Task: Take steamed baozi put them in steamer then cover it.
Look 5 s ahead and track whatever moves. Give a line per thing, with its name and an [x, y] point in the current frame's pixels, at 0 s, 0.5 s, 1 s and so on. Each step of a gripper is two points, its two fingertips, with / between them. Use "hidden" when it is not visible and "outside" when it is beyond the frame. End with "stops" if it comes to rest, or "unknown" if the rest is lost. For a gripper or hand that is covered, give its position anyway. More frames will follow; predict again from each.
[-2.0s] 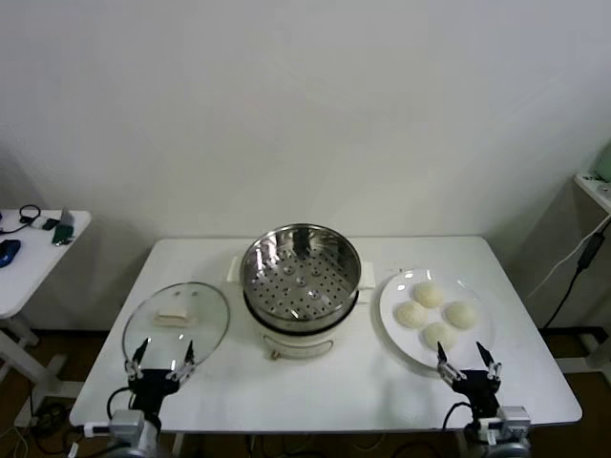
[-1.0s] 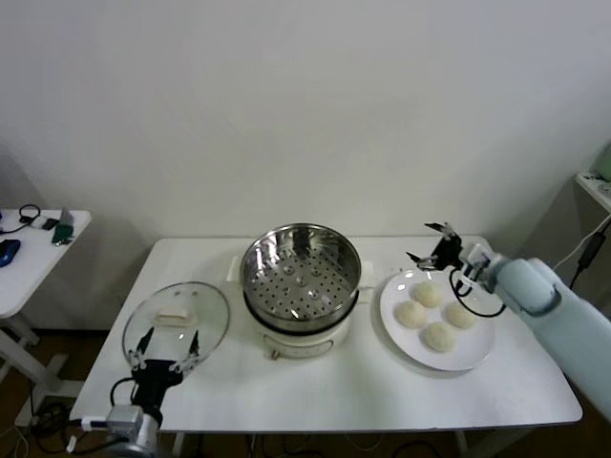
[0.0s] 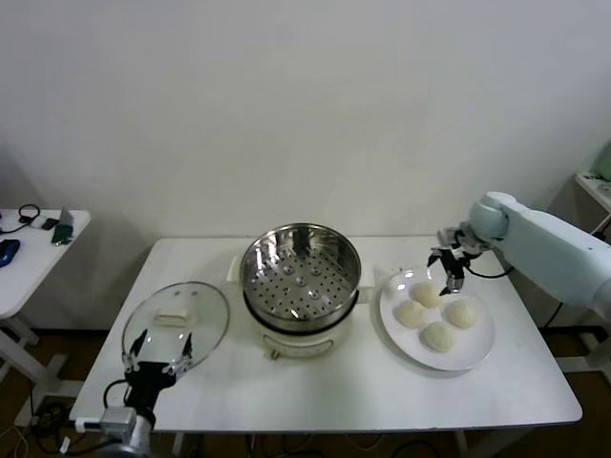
white baozi: [429, 294] [429, 294] [426, 291] [426, 276] [374, 234] [308, 239] [303, 253] stops
robot's right gripper: [429, 277]/[439, 306] [424, 281]/[432, 310] [426, 283]/[431, 307] [407, 242]/[416, 265] [319, 209]/[340, 227] [290, 244]/[316, 253] [286, 251]/[311, 259] [283, 248]/[315, 259] [335, 207]/[361, 233] [418, 249]/[430, 283] [419, 292]/[426, 325]

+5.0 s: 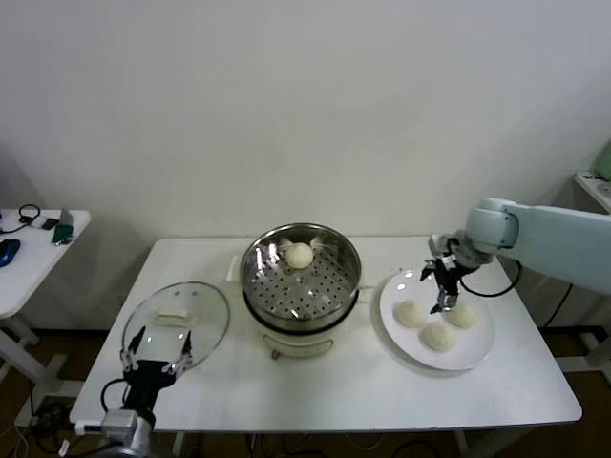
white baozi: [411, 314] [411, 314] [409, 313] [410, 299] [390, 258] [324, 225] [280, 255] [272, 273] stops
robot's right gripper: [419, 292]/[426, 325] [412, 300]/[416, 332] [408, 303]/[410, 330] [408, 285]/[410, 310] [376, 224]/[380, 250] [296, 219]/[302, 248] [274, 252]/[282, 278] [268, 264]/[276, 290] [275, 251]/[285, 284] [379, 242]/[389, 276] [444, 294]/[454, 329]

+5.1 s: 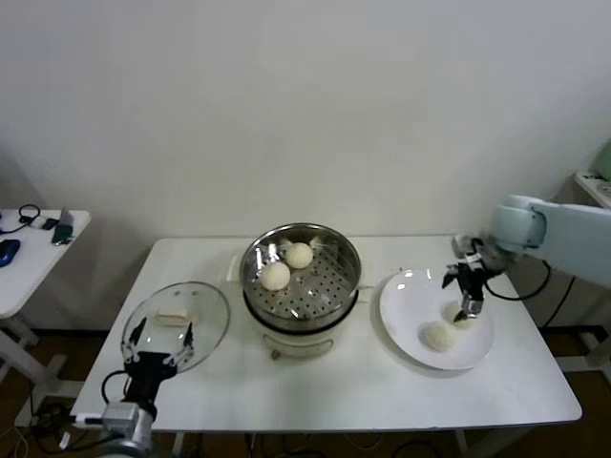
white baozi: [438, 336] [438, 336] [438, 336] [437, 325] [420, 286] [364, 240] [313, 281] [303, 299] [301, 303] stops
robot's right gripper: [446, 302]/[456, 336] [440, 319]/[449, 353] [436, 324]/[444, 357] [435, 320]/[443, 347] [410, 254]/[425, 281] [327, 238]/[356, 258] [291, 286]/[323, 296] [284, 303]/[314, 311] [286, 284]/[323, 297] [392, 238]/[420, 268] [463, 276]/[478, 311]

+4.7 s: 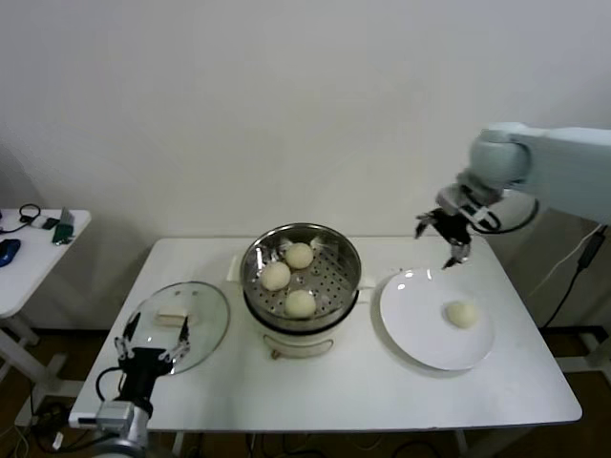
white baozi: [461, 314] [461, 314] [460, 314] [460, 313] [459, 310] [458, 306] [437, 260] [374, 233] [341, 253] [331, 274] [330, 279]
robot's right gripper: [435, 248]/[457, 282] [470, 287]/[483, 321] [467, 295]/[476, 327] [460, 299]/[468, 330] [461, 304]/[468, 330] [457, 298]/[464, 322] [431, 245]/[438, 269] [366, 216]/[374, 242] [334, 247]/[344, 272] [327, 267]/[337, 292] [323, 251]/[333, 283]

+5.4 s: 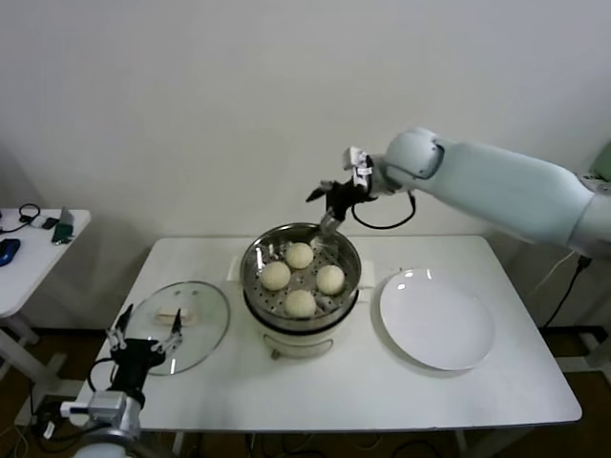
glass lid with white handle: [177, 327] [177, 327] [177, 327] [177, 327] [177, 327] [177, 327] [177, 327] [175, 326] [173, 325] [171, 323] [169, 295]
robot's left gripper: [132, 312]/[179, 316] [139, 308]/[185, 312] [138, 309]/[183, 315] [121, 299]/[163, 314] [133, 309]/[155, 328] [144, 316]/[157, 336] [154, 307]/[164, 327] [161, 298]/[170, 317] [164, 304]/[167, 312] [164, 304]/[164, 306] [139, 274]/[140, 276]
robot's right gripper: [308, 194]/[303, 229] [392, 161]/[365, 185] [469, 222]/[434, 232] [472, 316]/[437, 318] [467, 350]/[432, 349] [463, 362]/[427, 362] [466, 371]/[429, 369] [467, 369]/[430, 368] stops

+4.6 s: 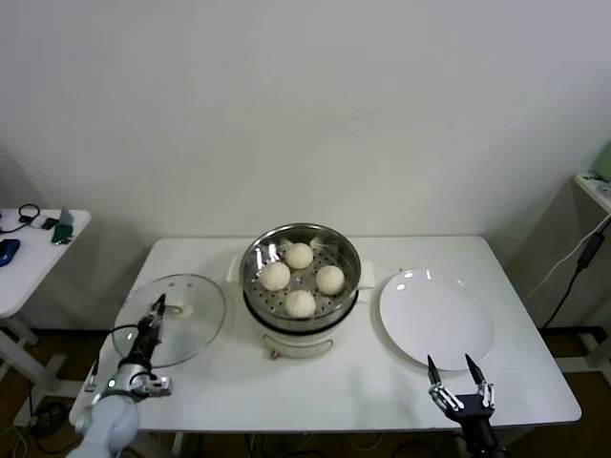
glass lid with white handle: [169, 320] [169, 289] [180, 262] [237, 256] [285, 260] [302, 267] stops
robot's left gripper: [162, 300]/[163, 302] [133, 265]/[135, 267] [155, 237]/[157, 239] [215, 226]/[216, 229] [273, 234]/[274, 236] [292, 241]/[292, 244] [291, 243]/[291, 245] [285, 245]/[285, 248] [286, 245]/[287, 249] [293, 229]/[302, 250] [278, 236]/[296, 266]
robot's right gripper: [464, 364]/[426, 364] [464, 367]/[425, 367] [464, 369]/[425, 369] [466, 369]/[428, 368] [470, 368]/[431, 368] [474, 370]/[435, 369] [477, 372]/[439, 371] [479, 373]/[439, 371] [478, 372]/[439, 370] [478, 370]/[439, 367] [475, 367]/[436, 364]

